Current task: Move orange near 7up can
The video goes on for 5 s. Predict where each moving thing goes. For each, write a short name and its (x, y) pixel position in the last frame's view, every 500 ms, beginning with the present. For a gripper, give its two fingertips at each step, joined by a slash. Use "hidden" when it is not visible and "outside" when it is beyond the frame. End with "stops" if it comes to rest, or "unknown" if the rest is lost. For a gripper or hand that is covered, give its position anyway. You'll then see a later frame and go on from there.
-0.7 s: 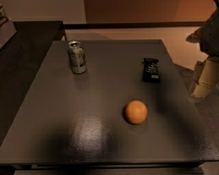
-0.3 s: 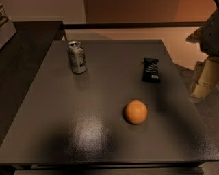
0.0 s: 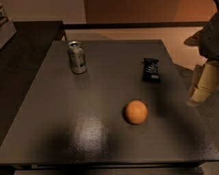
orange: (136, 112) (136, 112) (136, 112) (136, 112) (136, 112) (136, 111) (135, 110) (134, 105) (130, 90) (125, 77) (116, 69)
robot gripper: (190, 104)/(185, 43) (179, 116)/(173, 53) (169, 125)/(162, 62) (159, 133)/(151, 70) (148, 141)/(140, 78) (143, 134)/(137, 86) (139, 126)/(134, 93) (134, 117)/(131, 94) (129, 102)/(128, 81) (122, 88)/(123, 69) (113, 80)/(115, 62)

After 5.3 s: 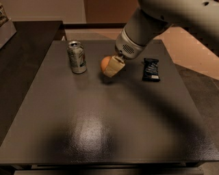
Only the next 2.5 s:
orange: (110, 66) (102, 66) (97, 69) (95, 71) (95, 72) (94, 73)
robot gripper: (106, 76)/(109, 59) (98, 76)/(102, 60) (93, 78)/(96, 63) (91, 80)/(95, 64) (89, 85)/(96, 60) (88, 91)/(97, 56)

